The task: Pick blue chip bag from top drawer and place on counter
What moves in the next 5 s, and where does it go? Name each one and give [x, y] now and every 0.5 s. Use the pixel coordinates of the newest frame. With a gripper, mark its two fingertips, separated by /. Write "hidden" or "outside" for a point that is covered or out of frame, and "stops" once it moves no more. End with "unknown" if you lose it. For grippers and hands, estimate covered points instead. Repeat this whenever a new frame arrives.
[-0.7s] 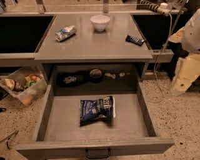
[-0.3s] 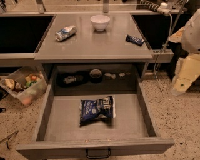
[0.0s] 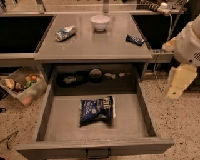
robot gripper: [169, 100]/[162, 47] [146, 117]/[142, 70] [129, 122]/[128, 81] [116, 122]/[117, 84] [105, 124]/[105, 87] [96, 129]/[97, 93] [89, 127]/[90, 94] [84, 121]/[86, 96] [84, 121]/[86, 96] [88, 124]/[90, 92] [92, 122]/[95, 93]

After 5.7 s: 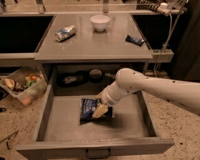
blue chip bag: [97, 109] [101, 99] [100, 84] [97, 69] [97, 56] [95, 51] [95, 38] [95, 36] [94, 37] [93, 40] [93, 40]
robot gripper: [94, 117]/[96, 98] [97, 105]/[100, 90] [97, 89]/[101, 75] [94, 73]/[98, 58] [94, 60]/[98, 45] [93, 55]/[96, 40] [92, 43]/[97, 29] [93, 39]/[98, 29] [91, 40]/[97, 31] [90, 42]/[96, 33] [89, 43]/[97, 33]

